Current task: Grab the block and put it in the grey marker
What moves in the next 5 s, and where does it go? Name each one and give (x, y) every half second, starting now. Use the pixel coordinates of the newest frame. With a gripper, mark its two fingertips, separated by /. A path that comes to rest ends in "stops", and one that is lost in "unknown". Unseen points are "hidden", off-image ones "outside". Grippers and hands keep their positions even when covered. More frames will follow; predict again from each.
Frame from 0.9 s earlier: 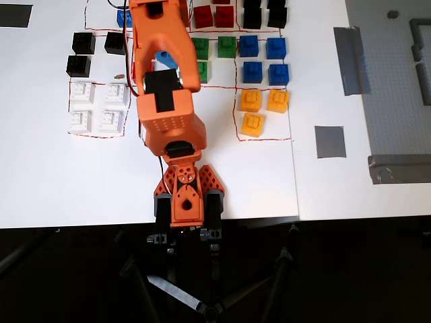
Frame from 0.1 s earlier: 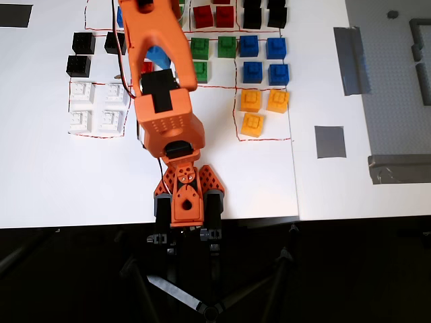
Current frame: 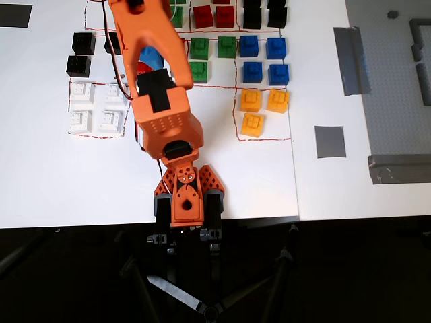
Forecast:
robot gripper: (142, 73)/(170, 65) (126, 78)/(153, 66) (124, 77)/(151, 65) (127, 77)/(154, 65) (129, 77)/(155, 65) (132, 76)/(155, 66) (135, 75)/(153, 67) (135, 75)/(153, 67) (143, 63)/(162, 58) (214, 75)/(231, 80) (280, 90)/(294, 105)

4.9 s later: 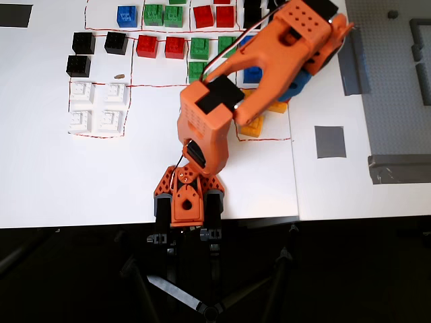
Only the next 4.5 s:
robot gripper: (271, 84)/(286, 98) (317, 114)/(325, 132) (330, 123)/(337, 143) (334, 129)/(340, 149) (332, 132)/(338, 157) (296, 94)/(311, 116) (233, 57)/(255, 68) (191, 53)/(214, 55) (168, 61)/(189, 59) (165, 61)/(185, 59)

